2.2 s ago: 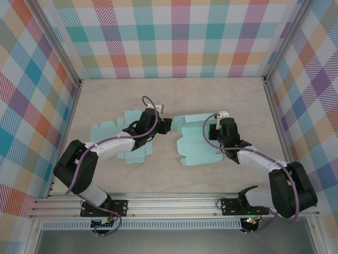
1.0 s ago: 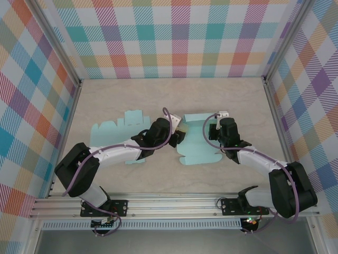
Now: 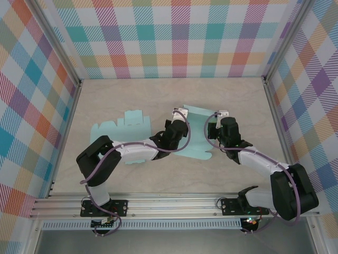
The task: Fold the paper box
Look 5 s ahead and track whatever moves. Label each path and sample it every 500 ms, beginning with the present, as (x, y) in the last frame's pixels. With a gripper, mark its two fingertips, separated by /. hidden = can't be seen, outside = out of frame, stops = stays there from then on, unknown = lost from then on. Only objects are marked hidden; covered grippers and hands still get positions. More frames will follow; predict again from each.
light blue paper box: (196, 132) (190, 132) (184, 131) (182, 139) (187, 153) (190, 146) (190, 145) (189, 144) stops
robot's left gripper: (179, 115)/(181, 116) (171, 108)/(173, 107) (159, 111)/(167, 110) (153, 118)/(172, 116) (139, 123)/(160, 120) (136, 126)/(156, 123) (133, 126)/(153, 123) (127, 124)/(147, 120) (148, 115)/(162, 114) (159, 120)/(167, 121) (164, 126)/(170, 126)
robot's right gripper: (210, 124)/(211, 124) (203, 119)/(204, 119) (196, 120)/(197, 120) (198, 131)/(200, 132) (201, 149)/(202, 149) (204, 145)/(205, 145) (199, 143)/(208, 141) (193, 120)/(214, 117) (214, 140)/(236, 142) (206, 164)/(212, 167) (200, 156)/(202, 158)

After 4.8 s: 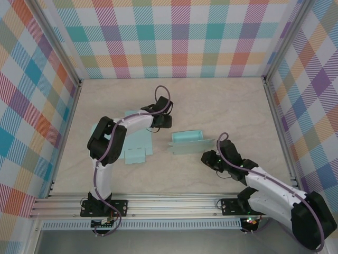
light blue paper box: (189, 143) (189, 140) (188, 136) (192, 125) (192, 125) (192, 125) (192, 124) (191, 120) (185, 122) (183, 127) (183, 127)
robot's left gripper: (162, 122)/(168, 123) (164, 132)/(168, 132) (168, 139)/(172, 139) (177, 135)/(183, 135) (163, 127)/(172, 128) (172, 122)/(180, 125) (171, 125)/(177, 128) (172, 125)/(173, 126) (165, 130)/(168, 132) (166, 127)/(174, 131) (149, 117)/(163, 121)
robot's right gripper: (202, 158)/(204, 159) (200, 147)/(202, 148) (200, 132)/(202, 133) (213, 117)/(217, 121) (220, 132)/(230, 139) (212, 141)/(224, 148) (210, 140)/(222, 147) (213, 138)/(225, 146) (213, 139)/(226, 147) (215, 139)/(231, 147) (218, 136)/(235, 142)

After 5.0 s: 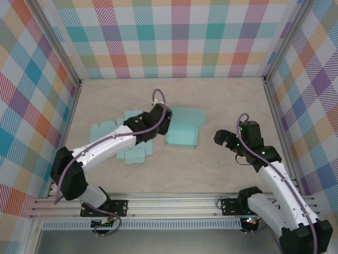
light blue paper box: (183, 127) (183, 127) (183, 126) (183, 126) (181, 123) (184, 117) (185, 112) (185, 114) (184, 117) (183, 122) (181, 128)
robot's left gripper: (150, 117)/(163, 121) (153, 112)/(163, 117) (160, 108)/(168, 113) (164, 113)/(166, 115) (166, 113)/(166, 113) (170, 112)/(170, 112) (171, 105)/(171, 105) (170, 110)/(170, 110) (169, 115)/(169, 115) (164, 126)/(169, 125) (155, 132)/(170, 128)
robot's right gripper: (218, 136)/(235, 143) (207, 124)/(221, 125) (199, 119)/(209, 118) (198, 119)/(203, 119) (197, 119)/(198, 119) (201, 111)/(201, 111) (198, 102)/(199, 102) (196, 107)/(197, 107) (196, 114)/(196, 114) (196, 121)/(196, 121) (195, 123)/(196, 123)

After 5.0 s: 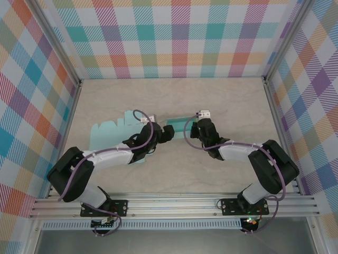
light blue paper box: (181, 128) (181, 131) (181, 132) (181, 132) (182, 132) (182, 134) (182, 135) (182, 135) (181, 134) (179, 132) (179, 131)
robot's left gripper: (155, 132)/(170, 128) (146, 128)/(163, 124) (147, 123)/(166, 119) (151, 123)/(170, 121) (153, 132)/(170, 129) (156, 137)/(168, 135) (159, 137)/(168, 135) (161, 128)/(168, 127) (165, 129)/(166, 129) stops
robot's right gripper: (195, 123)/(196, 123) (194, 133)/(200, 131) (195, 132)/(212, 129) (196, 114)/(215, 114) (192, 128)/(210, 127) (193, 136)/(210, 136) (193, 137)/(211, 138) (198, 130)/(213, 136) (191, 131)/(202, 138) (188, 129)/(195, 135) (187, 129)/(190, 133)

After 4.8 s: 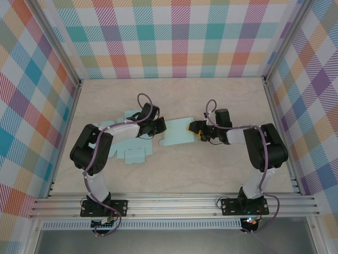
light blue paper box: (179, 131) (180, 131) (186, 132) (188, 136) (188, 137) (189, 138) (189, 139) (186, 140) (189, 142) stops
robot's left gripper: (164, 128)/(164, 127) (160, 130)/(167, 127) (155, 125)/(168, 129) (173, 132)/(182, 149) (177, 135)/(181, 149) (179, 138)/(181, 146) (178, 139)/(179, 146) (176, 139)/(177, 145) (180, 142)/(180, 149) (183, 140)/(184, 149) (184, 129)/(186, 145)
robot's right gripper: (187, 129)/(191, 133) (188, 130)/(192, 133) (196, 130)/(199, 135) (197, 134)/(199, 140) (197, 136)/(199, 143) (197, 135)/(199, 142) (197, 135)/(200, 145) (206, 129)/(209, 141) (211, 130)/(217, 140) (214, 132)/(220, 140) (216, 134)/(223, 139)

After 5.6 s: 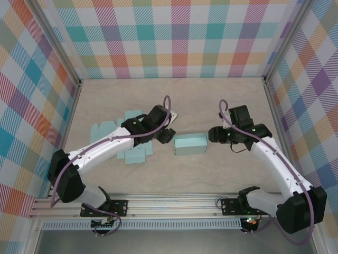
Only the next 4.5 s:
robot's left gripper: (160, 124)/(170, 132) (159, 129)/(169, 134) (166, 134)/(173, 138) (168, 135)/(171, 137) (172, 136)/(172, 136) (173, 138)/(173, 138) stops
robot's right gripper: (210, 135)/(219, 135) (206, 135)/(215, 134) (205, 136)/(211, 135) (206, 137)/(209, 136) (206, 137)/(207, 137) (205, 137)/(207, 137) (204, 135)/(206, 135) stops

